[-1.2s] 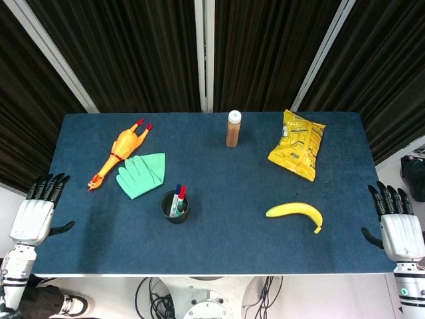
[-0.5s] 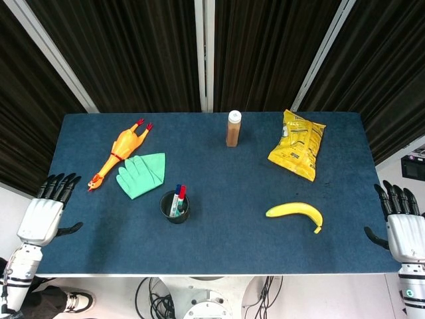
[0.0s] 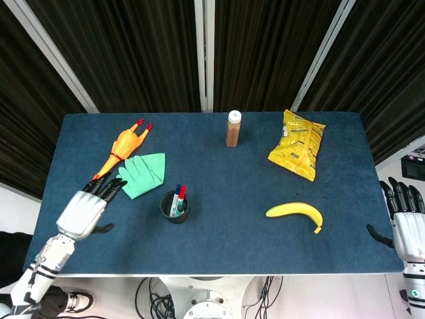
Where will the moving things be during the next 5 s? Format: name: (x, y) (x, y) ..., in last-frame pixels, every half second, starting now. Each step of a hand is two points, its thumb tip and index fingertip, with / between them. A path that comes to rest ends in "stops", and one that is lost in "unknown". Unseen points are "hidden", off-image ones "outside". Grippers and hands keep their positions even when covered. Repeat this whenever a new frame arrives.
left robot hand: (114, 225)/(127, 181) (163, 231)/(181, 199) (174, 223)/(188, 197) (181, 218)/(194, 195) (183, 216)/(196, 197) (184, 213)/(193, 200) (185, 212)/(190, 203) (186, 210)/(189, 204) stops
human hand: outside outside outside (4, 198)/(12, 200) (3, 205)/(11, 204) (3, 205)/(8, 205) (3, 200)/(6, 202) (6, 198)/(17, 192) (7, 197)/(17, 196) (7, 197)/(14, 203) (6, 199)/(14, 203)

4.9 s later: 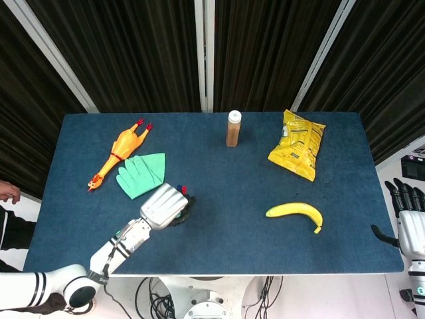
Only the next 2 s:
left robot hand: (188, 209)/(191, 203) (178, 200)/(183, 192) (152, 195)/(154, 188) (139, 205)/(144, 193) (145, 206)/(161, 173)

